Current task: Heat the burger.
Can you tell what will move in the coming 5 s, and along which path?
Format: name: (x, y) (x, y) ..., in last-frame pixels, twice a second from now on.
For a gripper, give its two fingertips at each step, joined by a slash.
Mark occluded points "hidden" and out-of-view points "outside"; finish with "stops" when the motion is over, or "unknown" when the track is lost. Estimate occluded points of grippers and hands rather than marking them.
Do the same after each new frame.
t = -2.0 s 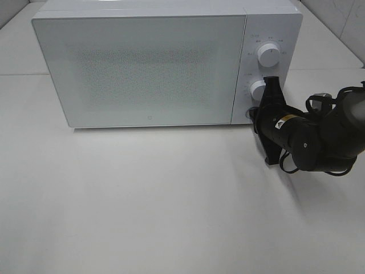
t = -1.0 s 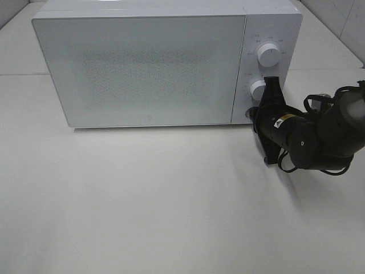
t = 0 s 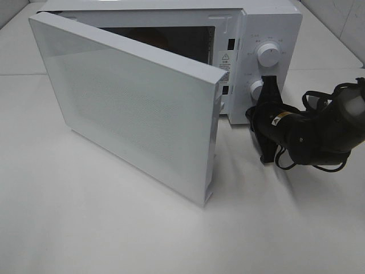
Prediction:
white microwave door: (128, 105) (111, 115) (95, 124) stops
right gripper: (248, 115)/(248, 111) (250, 115)/(250, 111) (253, 115)/(253, 111) (262, 119)/(262, 115) (273, 128)/(273, 124) (271, 148)/(279, 139) (263, 171)/(284, 153) (262, 204)/(290, 154) (271, 201)/(286, 138) (236, 176)/(241, 115) (200, 154)/(201, 96)

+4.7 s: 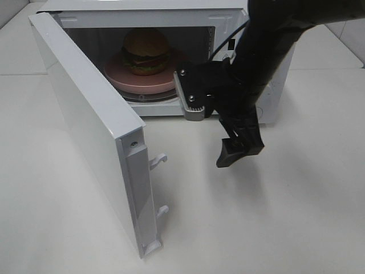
right gripper: (217, 166)/(220, 106) (188, 147)/(189, 90) (169, 134)/(168, 78) (165, 130)/(163, 75) (160, 126)/(159, 71) (157, 124)/(157, 70) (154, 122)/(155, 68) (152, 120)/(154, 67) (152, 120)/(154, 67) (153, 116)/(154, 65) (153, 118)/(155, 69)

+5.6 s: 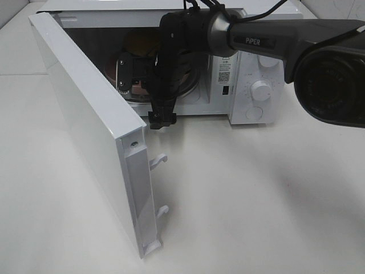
pink plate: (148, 70) (150, 72) (154, 74) (158, 81) (161, 90) (159, 90) (160, 90) (164, 89) (182, 93) (207, 100) (237, 115)
burger: (146, 52) (148, 53) (152, 55) (155, 62) (158, 71) (156, 68) (158, 66) (163, 64) (182, 66) (206, 72) (235, 86)
right gripper: (153, 121)/(155, 74) (154, 110)/(156, 82) (157, 98)/(157, 91) (162, 105)/(162, 98) (170, 113)/(170, 106) (174, 116)/(174, 108) (182, 118)/(182, 110) (191, 119)/(191, 111) (216, 121)/(216, 113) (247, 126)/(247, 118) (284, 141)/(284, 133)

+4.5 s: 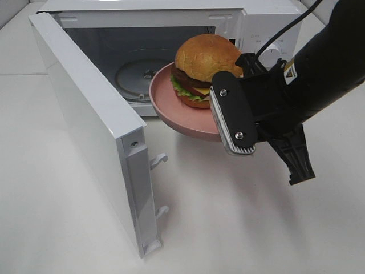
pink plate: (209, 100) (239, 116) (278, 127) (321, 129) hidden hidden hidden hidden hidden hidden hidden
burger: (208, 72) (237, 87) (277, 96) (322, 96) hidden hidden hidden hidden hidden hidden hidden
right gripper: (249, 127)/(249, 119) (286, 142)/(286, 134) (309, 151)/(309, 143) outside outside outside outside outside outside outside outside

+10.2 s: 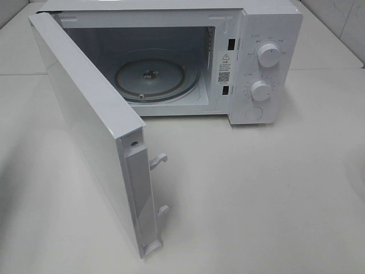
white microwave door: (95, 124) (95, 124) (95, 124) (99, 123) (112, 117) (127, 105) (139, 89) (143, 79) (144, 75) (145, 72) (145, 71)
left gripper: outside outside (30, 112)/(31, 116) (57, 106)/(59, 110) (74, 98)/(76, 102) (84, 90)/(86, 94) (99, 87)/(102, 90) (112, 80)/(115, 83) (130, 78)/(133, 80) (151, 75)/(153, 78) (164, 75)/(167, 77)

